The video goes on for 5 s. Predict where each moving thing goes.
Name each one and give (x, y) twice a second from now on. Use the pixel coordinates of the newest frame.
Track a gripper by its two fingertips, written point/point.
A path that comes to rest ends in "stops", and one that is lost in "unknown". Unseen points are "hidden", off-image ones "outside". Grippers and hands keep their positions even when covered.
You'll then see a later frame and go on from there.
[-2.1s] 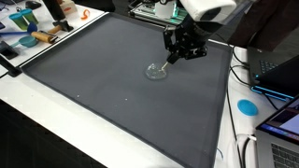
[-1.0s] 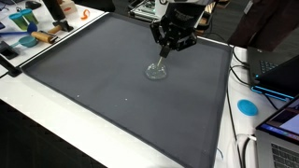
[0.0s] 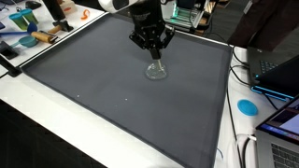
wooden stick: (159, 63) (156, 64) (152, 63) (149, 62) (149, 61) (149, 61) (151, 58) (157, 52) (162, 47) (165, 45) (165, 51)
gripper: (155, 57)/(158, 57) (151, 59)/(155, 59) (147, 58)/(150, 57) (145, 57)/(147, 56) (144, 56)/(147, 55) (144, 55)/(147, 55) (145, 53)/(148, 52) (152, 45)/(155, 44) (159, 39)/(163, 39) (163, 35)/(167, 35) (163, 45)/(167, 45)

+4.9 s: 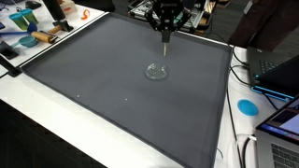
wooden stick: (165, 48) (164, 60) (163, 66) (163, 68) (162, 69) (160, 66) (158, 55) (158, 49) (162, 53) (167, 57) (170, 60)
gripper: (163, 41)/(166, 42) (163, 54)/(166, 54) (160, 62)/(163, 62) (160, 65)/(163, 65) (160, 65)/(163, 65) (159, 62)/(162, 62) (156, 49)/(160, 49) (156, 42)/(160, 42) (161, 40)/(165, 41) (172, 47)/(176, 48) (173, 55)/(176, 56)

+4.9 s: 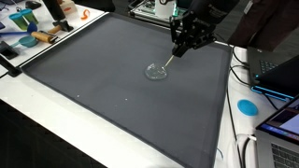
wooden stick: (170, 60) (170, 62) (169, 65) (169, 66) (167, 66) (165, 65) (162, 65) (155, 67) (151, 67) (155, 63) (156, 58)
gripper: (173, 53)/(176, 54) (172, 57)/(176, 58) (172, 61)/(175, 62) (172, 62)/(175, 64) (171, 62)/(174, 63) (168, 60)/(171, 62) (163, 58)/(166, 59) (153, 60)/(156, 62) (147, 61)/(151, 62) (151, 56)/(154, 56) (151, 52)/(154, 51)

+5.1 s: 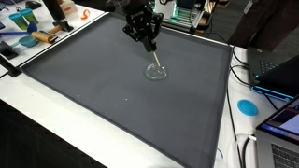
wooden stick: (156, 58) (156, 56) (156, 55) (156, 55) (157, 56) (159, 56) (161, 56) (166, 56) (165, 53) (163, 50) (163, 43)
gripper: (151, 51)/(154, 51) (150, 50)/(153, 49) (150, 49)/(153, 48) (151, 50)/(153, 49) (151, 50)/(154, 49) (152, 50)/(154, 49) (155, 51)/(158, 49) (161, 51)/(164, 50) (161, 47)/(164, 47) (160, 44)/(163, 44) (160, 36)/(164, 36)

